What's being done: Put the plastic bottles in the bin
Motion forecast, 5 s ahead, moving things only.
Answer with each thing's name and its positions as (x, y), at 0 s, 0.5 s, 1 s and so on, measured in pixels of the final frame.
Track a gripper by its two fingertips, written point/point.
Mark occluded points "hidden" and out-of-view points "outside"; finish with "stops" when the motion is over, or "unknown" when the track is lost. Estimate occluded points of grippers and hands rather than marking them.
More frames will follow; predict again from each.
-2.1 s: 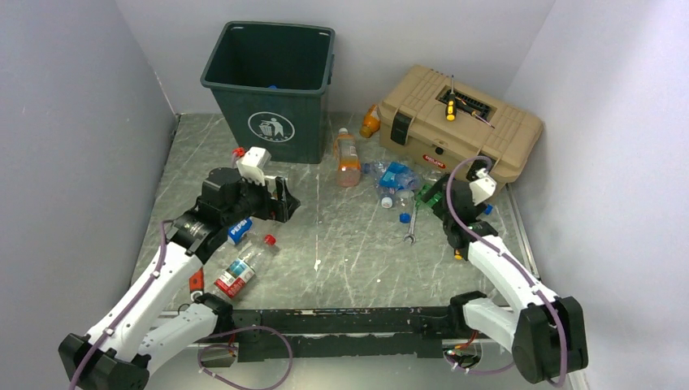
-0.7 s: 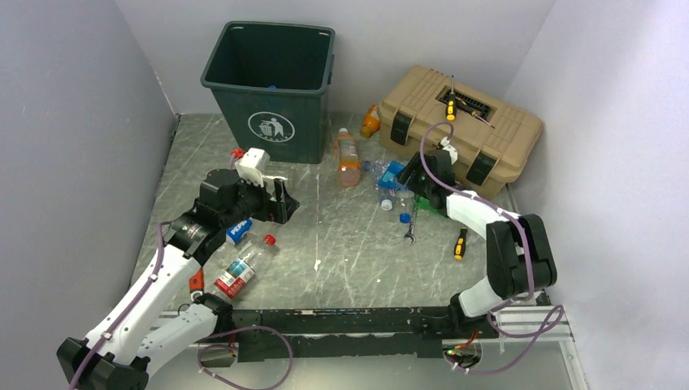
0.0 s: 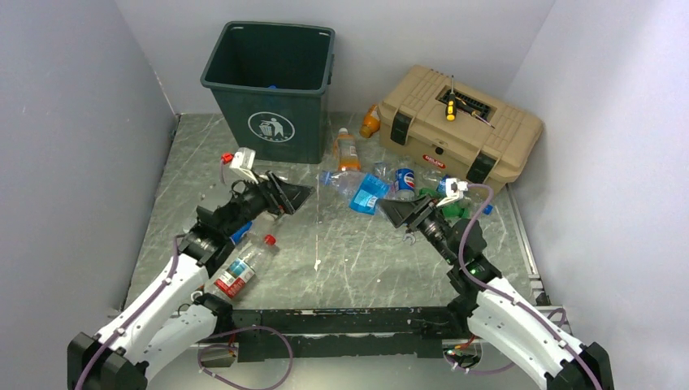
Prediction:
crushed clear bottle with blue label: (361, 190) (351, 191) (347, 199) (342, 211) (337, 230) (339, 229) (343, 220) (332, 177) (294, 70) hidden hidden
robot's left gripper: (294, 184)/(313, 187) (325, 174)/(335, 188) (333, 166)/(338, 172) (340, 169)/(344, 179) (350, 201)/(348, 211) (342, 190)/(343, 215) (344, 193)/(345, 200) (331, 145)/(336, 151) (263, 19)/(274, 22) (265, 39)/(292, 46) (234, 23)/(272, 31)
robot's right gripper: (380, 199)/(389, 199) (370, 200)/(375, 202) (358, 205)/(364, 206) (360, 216)/(378, 202) (340, 247)/(348, 227) (347, 237)/(349, 233) (347, 231)/(348, 227) (361, 232)/(376, 212) (380, 234)/(401, 221) (378, 236)/(400, 225) (379, 229)/(404, 222)

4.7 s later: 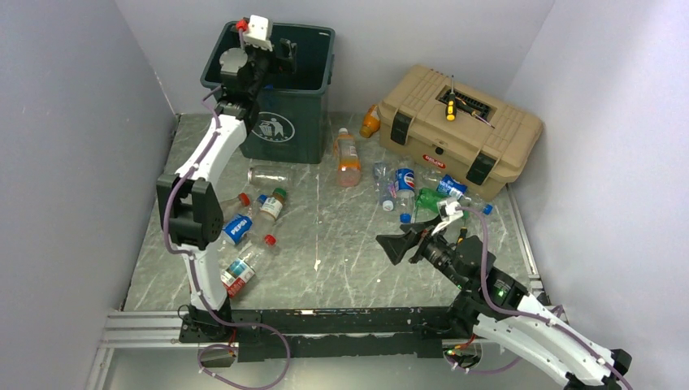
Pepsi bottle with blue cap: (405, 189) (405, 189) (405, 189) (405, 189) (406, 188) (404, 184) (374, 180) (352, 229) (349, 234) (349, 232) (348, 219)
robot's left gripper: (262, 35)/(294, 44) (213, 49)/(254, 56) (258, 190)/(285, 187) (268, 189)/(292, 185) (269, 189)/(293, 185) (268, 189)/(292, 185) (262, 181)/(287, 180) (319, 194)/(327, 231) (333, 203)/(328, 238) (340, 214)/(335, 232) (342, 207)/(342, 224)
robot's right gripper: (377, 235)/(400, 225) (381, 223)/(409, 220) (412, 207)/(439, 218) (402, 210)/(422, 218) (399, 212)/(413, 216) (401, 209)/(411, 212) (384, 214)/(394, 214) (378, 253)/(386, 250) (374, 257)/(381, 253) (373, 256)/(381, 252) (372, 243)/(392, 229)

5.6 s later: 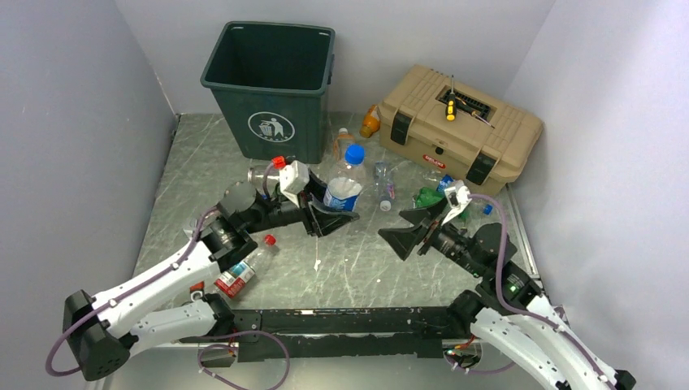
Pepsi bottle with blue cap: (343, 186) (340, 175) (341, 178) (341, 179) (359, 188) (357, 196) (352, 200) (349, 205) (332, 174) (294, 102) (262, 41)
robot's left gripper: (354, 197)/(359, 213) (354, 188)/(355, 197) (362, 195)/(362, 205) (361, 194)/(362, 207) (334, 158)/(347, 187) (351, 154)/(368, 176) (346, 158)/(357, 170) (348, 160)/(359, 171) (346, 153)/(353, 162) (246, 28)/(262, 32) (236, 1)/(247, 3)
robot's right gripper: (379, 229)/(399, 212) (358, 232)/(368, 212) (336, 236)/(346, 216) (331, 228)/(337, 216) (350, 235)/(358, 220) (348, 239)/(356, 226) (347, 241)/(356, 227) (344, 245)/(353, 230) (345, 254)/(360, 230) (382, 238)/(397, 219) (375, 247)/(394, 231)

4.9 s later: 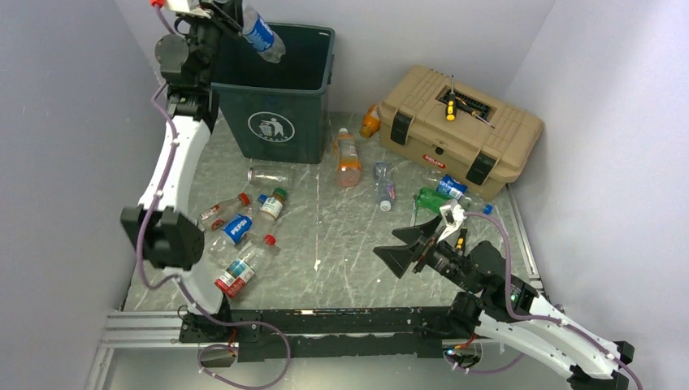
Pepsi bottle with blue cap: (258, 32) (273, 74) (279, 86) (285, 86) stops
small clear bottle with white cap: (384, 185) (384, 185) (384, 185) (384, 185) (384, 185) (384, 185) (383, 184) (380, 182) (376, 182) (356, 228) (352, 238)
robot's left gripper: outside (261, 37)/(271, 39) (260, 53)/(286, 61) (215, 38)/(255, 49) (265, 172)/(291, 173) (280, 186)/(303, 186) (281, 186)/(303, 186) (280, 185)/(303, 186) (276, 182)/(299, 185) (315, 194)/(330, 225) (330, 220)/(328, 256)
robot's right gripper: (374, 247)/(392, 230) (376, 249)/(396, 234) (372, 251)/(394, 236) (382, 233)/(409, 226) (405, 208)/(436, 217) (385, 208)/(411, 215) (374, 199)/(400, 203) (377, 199)/(393, 201) (376, 205)/(393, 204) (369, 255)/(382, 248) (364, 260)/(374, 252)

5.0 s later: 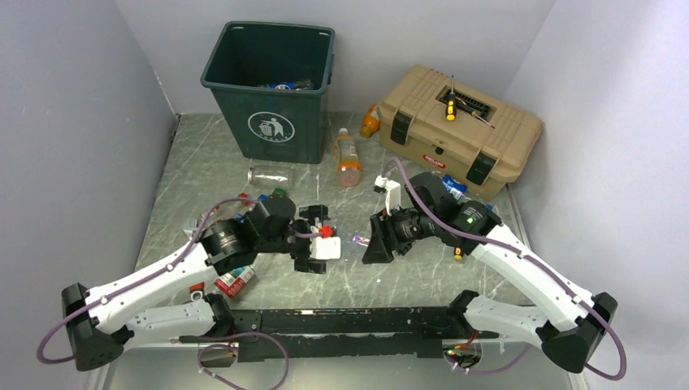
small clear bottle with white cap: (352, 238) (347, 245) (354, 241) (368, 213) (372, 205) (370, 202) (372, 210) (370, 215) stops
robot's left gripper: (329, 220)/(328, 256) (325, 229)/(324, 244) (331, 231)/(332, 246) (354, 222)/(359, 236) (369, 225)/(370, 238) (364, 215)/(368, 243) (319, 148)/(339, 181) (359, 168)/(373, 179) (362, 170)/(373, 180) (358, 176)/(376, 188) (367, 183)/(374, 188)
robot's right gripper: (364, 260)/(374, 251) (358, 263)/(369, 254) (364, 248)/(381, 225) (378, 239)/(392, 212) (366, 225)/(372, 198) (356, 217)/(358, 206) (362, 221)/(368, 211) (357, 226)/(362, 216) stops

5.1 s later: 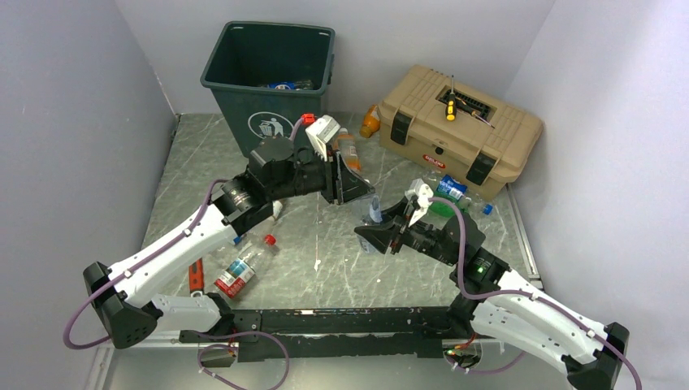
small clear bottle with white cap: (369, 218) (349, 182) (301, 93) (268, 32) hidden hidden hidden hidden hidden hidden hidden
clear bottle with orange label: (347, 158) (347, 158) (347, 158) (347, 158) (347, 158) (347, 158) (347, 158) (347, 158) (347, 159) (356, 166) (364, 172)
robot's left gripper: (368, 183)/(374, 188) (342, 138)/(350, 143) (238, 6)/(250, 5) (253, 15)/(263, 14) (240, 22)/(271, 20) (239, 120)/(273, 123) (240, 186)/(271, 188) (239, 189)/(270, 191) (240, 189)/(271, 191) (241, 189)/(271, 191) (250, 182)/(278, 181)
robot's right gripper: (356, 227)/(362, 217) (361, 238)/(376, 211) (372, 243)/(389, 218) (369, 242)/(390, 227) (379, 233)/(404, 223) (377, 217)/(407, 215) (348, 179)/(377, 180) (337, 154)/(365, 154) (336, 170)/(359, 168) (342, 177)/(363, 175) (366, 203)/(385, 193)

